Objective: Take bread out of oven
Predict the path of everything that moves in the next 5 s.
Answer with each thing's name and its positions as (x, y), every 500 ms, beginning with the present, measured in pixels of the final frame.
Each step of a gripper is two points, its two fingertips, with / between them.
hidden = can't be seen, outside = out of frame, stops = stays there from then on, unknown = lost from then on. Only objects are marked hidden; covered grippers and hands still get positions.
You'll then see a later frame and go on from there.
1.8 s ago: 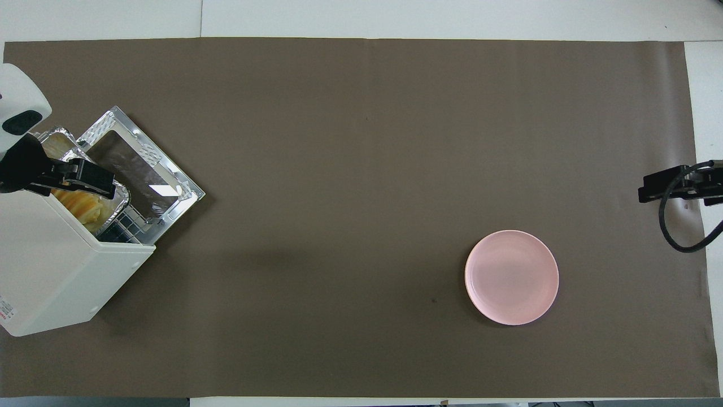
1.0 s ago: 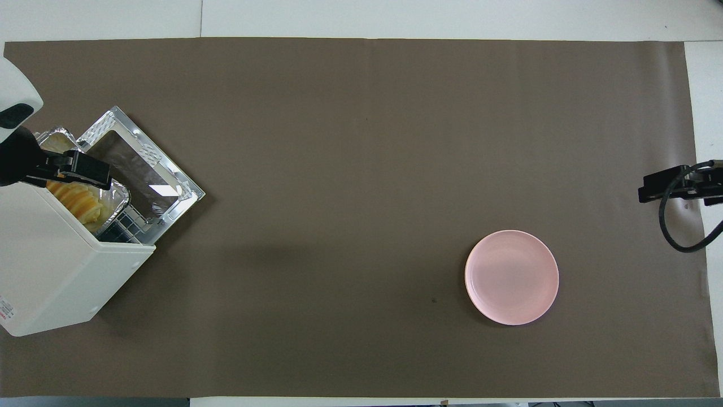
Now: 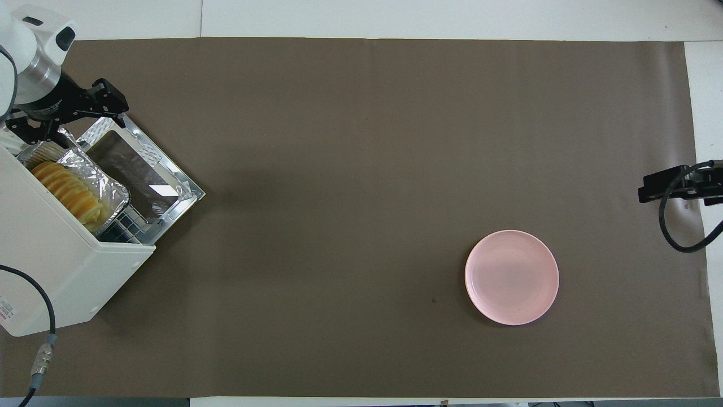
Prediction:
aluminium foil tray: (75, 187) (75, 187) (75, 187) (75, 187) (78, 185) (79, 178) (153, 166) (234, 171) (273, 179) (312, 178) (341, 182)
golden ridged bread roll: (67, 192) (67, 192) (67, 192) (68, 193) (73, 192) (77, 185) (151, 167) (230, 171) (268, 180) (306, 176) (334, 177)
robot's left gripper: (121, 123)/(68, 141) (129, 133)/(90, 163) (130, 153)/(94, 183) (129, 154)/(96, 184) (121, 161)/(100, 180) (109, 158)/(107, 160) (188, 138)/(186, 140) (268, 142)/(266, 143) (308, 155)/(306, 156) (347, 171)/(345, 170) (371, 192)/(369, 191)

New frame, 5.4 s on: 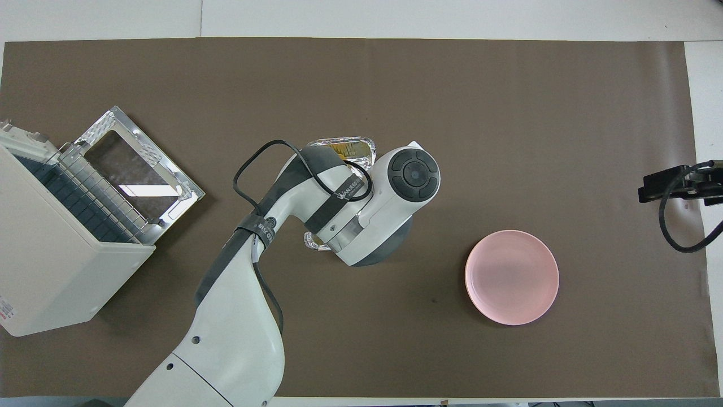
robot's left gripper: (370, 195)/(368, 195) (382, 198)/(368, 197) (371, 155)/(327, 159) (232, 131)/(175, 126) (162, 155)/(101, 149) (134, 192)/(73, 192) (127, 196)/(65, 197) (128, 197)/(67, 198) (129, 198)/(68, 199) (128, 196)/(67, 197) (123, 185)/(62, 186)
robot's right gripper: (706, 197)/(644, 195) (706, 197)/(644, 195) (706, 197)/(644, 195) (706, 197)/(644, 195) (706, 197)/(644, 195) (706, 197)/(644, 195) (706, 197)/(644, 195) (694, 195)/(633, 194) (547, 206)/(493, 207) (449, 219)/(402, 221) (427, 218)/(383, 219)

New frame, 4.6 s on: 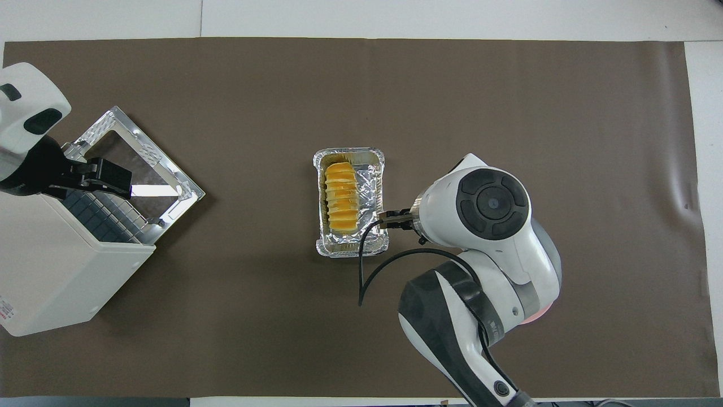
aluminium foil tray: (350, 202) (350, 202) (350, 202) (350, 202) (359, 193) (415, 165) (494, 156) (520, 171) (524, 176) stops
golden ridged bread roll: (341, 198) (341, 198) (341, 198) (341, 198) (350, 188) (404, 160) (480, 151) (505, 166) (509, 171) stops
robot's right gripper: (444, 218)/(398, 221) (424, 218)/(381, 219) (411, 213)/(370, 214) (408, 213)/(374, 213) (390, 214)/(389, 214) (440, 183)/(439, 183) (530, 172)/(529, 172) (553, 193)/(552, 193) (565, 179)/(549, 181) (546, 163)/(506, 166) (541, 163)/(502, 165)

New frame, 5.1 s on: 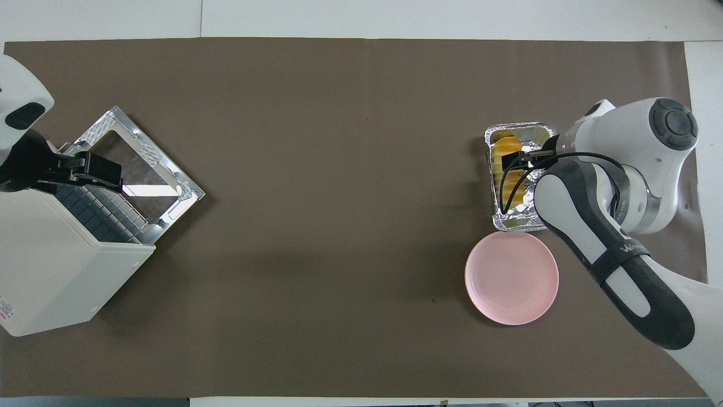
golden ridged bread roll: (509, 171) (509, 171) (510, 170) (519, 177) (529, 213) (522, 281) (518, 303) (517, 293) (518, 286) stops
robot's right gripper: (545, 164)/(506, 165) (536, 169)/(501, 171) (520, 176)/(508, 176) (525, 167)/(520, 168) (538, 222)/(534, 222) (527, 308)/(523, 308) (523, 308)/(519, 308) (522, 297)/(518, 297) (522, 290)/(519, 290) (546, 279)/(519, 278) (647, 253)/(593, 251)

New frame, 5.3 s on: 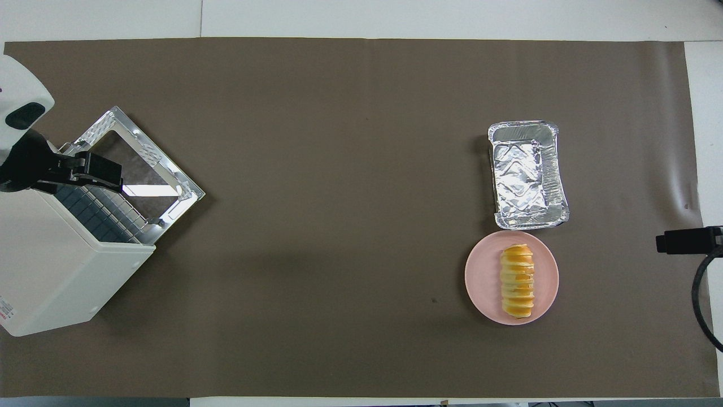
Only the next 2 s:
robot's right gripper: outside/(659, 244) outside/(671, 201) outside/(671, 205) (713, 207)/(651, 207) (715, 200)/(652, 200)

